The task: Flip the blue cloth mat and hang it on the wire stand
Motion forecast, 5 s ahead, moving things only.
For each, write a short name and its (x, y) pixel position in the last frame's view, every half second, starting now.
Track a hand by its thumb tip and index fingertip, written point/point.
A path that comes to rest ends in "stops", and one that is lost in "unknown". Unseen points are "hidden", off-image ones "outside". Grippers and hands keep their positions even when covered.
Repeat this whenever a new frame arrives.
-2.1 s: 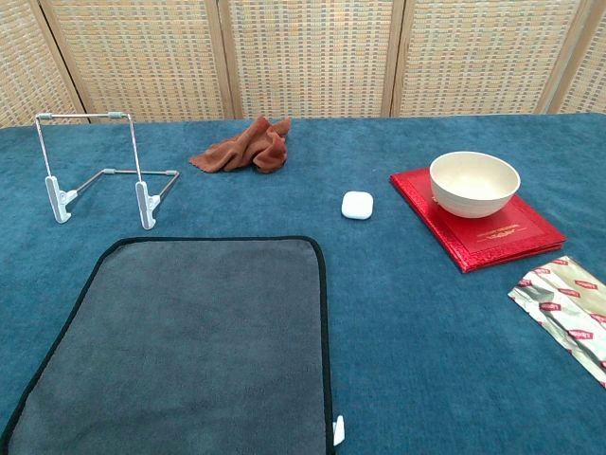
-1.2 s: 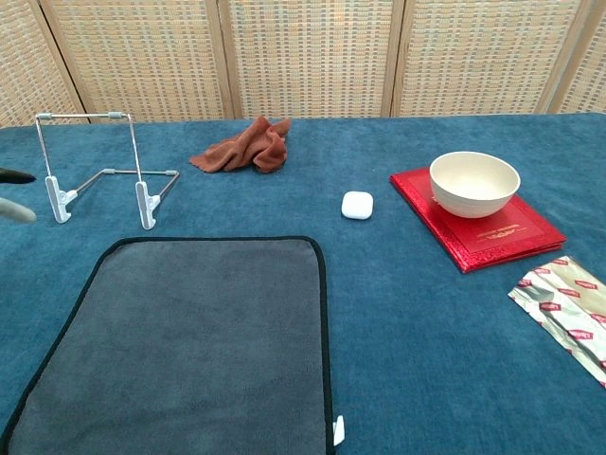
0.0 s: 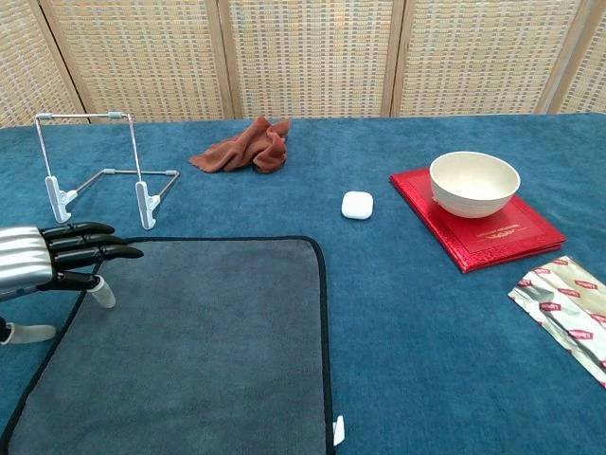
blue and grey cloth mat: (186, 351) (186, 351) (187, 351) (188, 351) (189, 350) (191, 349) (196, 347) (207, 345) (219, 347) (232, 347) (241, 348)
five-fingered robot hand: (53, 332)/(111, 305) (67, 333)/(120, 312) (76, 329)/(121, 314) (80, 325)/(117, 314) (89, 313)/(110, 315) (98, 296)/(108, 312) (113, 275)/(122, 294) (141, 253)/(152, 274) (183, 252)/(192, 271) (220, 259)/(228, 275) (259, 271)/(265, 288)

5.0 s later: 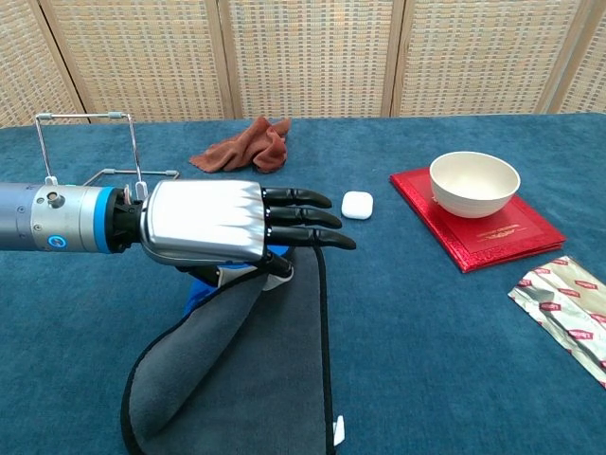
blue and grey cloth mat: (241, 348) (248, 347) (251, 348) (252, 348) stops
five-fingered robot hand: (259, 271)/(265, 288) (287, 282)/(294, 300) (279, 284)/(373, 265) (227, 298)/(314, 272) (167, 344)/(232, 330) (160, 367)/(220, 357) (176, 368)/(228, 364) (194, 364)/(221, 368) (235, 380)/(253, 387) (285, 414)/(320, 421) (298, 423)/(428, 411)

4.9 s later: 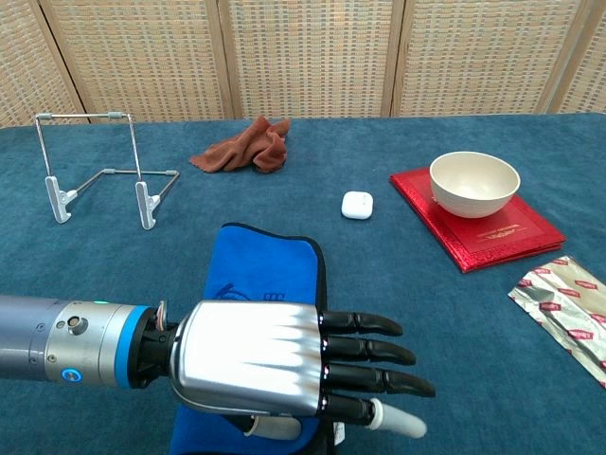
five-fingered robot hand: (298, 430)/(423, 431) (296, 391)/(447, 329) (289, 277)/(383, 184) (245, 234)/(288, 184) (234, 237)/(265, 197) (237, 248)/(264, 215) (236, 249)/(254, 226) (232, 250)/(244, 233) (230, 251)/(238, 236) (227, 255)/(229, 241) (226, 256)/(223, 243)

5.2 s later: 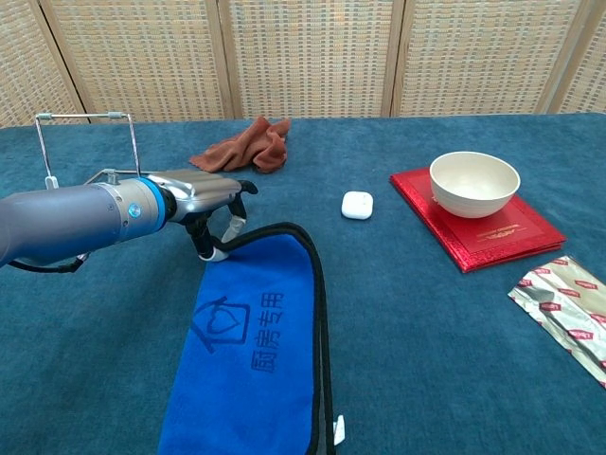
blue and grey cloth mat: (253, 350) (254, 318) (245, 244) (207, 138) (145, 83) (103, 77) (86, 83) (76, 110) (79, 136) (83, 146) (100, 151)
five-fingered robot hand: (227, 255)/(223, 243) (229, 213)/(226, 200) (212, 138)/(208, 124) (149, 44)/(147, 34) outside outside outside outside outside (0, 100)/(9, 55) outside

